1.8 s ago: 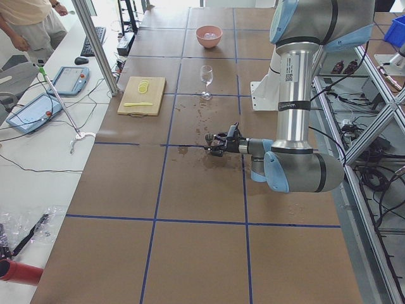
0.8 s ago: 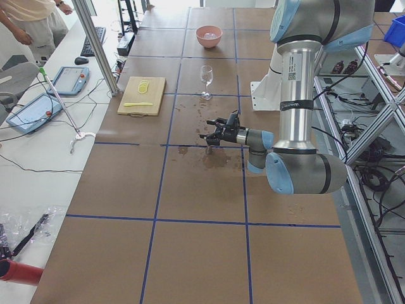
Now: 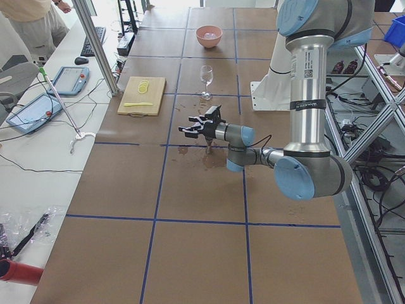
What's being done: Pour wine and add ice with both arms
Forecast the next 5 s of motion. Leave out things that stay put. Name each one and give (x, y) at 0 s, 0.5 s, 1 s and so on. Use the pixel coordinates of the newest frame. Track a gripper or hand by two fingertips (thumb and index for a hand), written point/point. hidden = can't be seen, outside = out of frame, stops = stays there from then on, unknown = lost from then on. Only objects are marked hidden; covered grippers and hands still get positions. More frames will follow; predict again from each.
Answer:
hand on the left: outside outside (31, 24)/(30, 29) (37, 27)/(36, 32) (45, 32)/(43, 36) (50, 34)/(47, 38) outside outside outside outside outside
robot's left gripper: (172, 129)/(183, 121) (145, 144)/(160, 140) (133, 174)/(149, 164) (140, 210)/(151, 192) (172, 219)/(178, 197) (181, 215)/(186, 193) stops
robot's right gripper: (206, 1)/outside (206, 1)/outside (206, 1)/outside (206, 1)/outside (205, 5)/(204, 1) (204, 22)/(204, 17) (205, 35)/(205, 30) (207, 37)/(207, 33) stops

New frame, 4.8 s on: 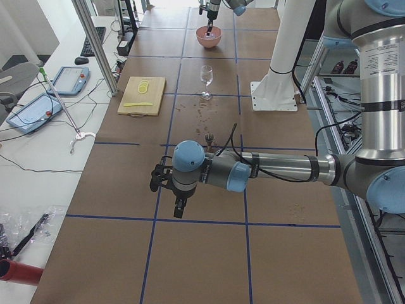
clear ice cube: (208, 35) (205, 37) (203, 38) (200, 39) (203, 53) (206, 65) (207, 67) (208, 70) (207, 75) (206, 79) (206, 79)
robot's right gripper: (208, 36)/(208, 35) (206, 32)/(206, 31) (200, 35)/(200, 33) (205, 48)/(205, 46) (207, 58)/(207, 56) (207, 65)/(207, 63) (208, 68)/(208, 66) (207, 68)/(207, 62) (194, 47)/(194, 40) (187, 23)/(185, 15) (196, 6)/outside

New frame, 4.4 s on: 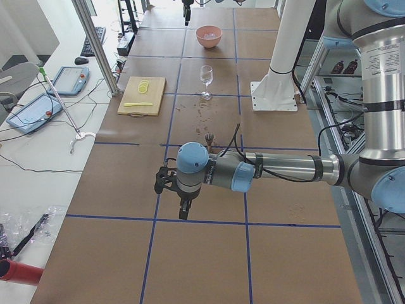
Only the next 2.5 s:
robot's right gripper: (187, 29)/(186, 21) (192, 9)/(189, 2) (205, 1)/outside (211, 5)/outside stops

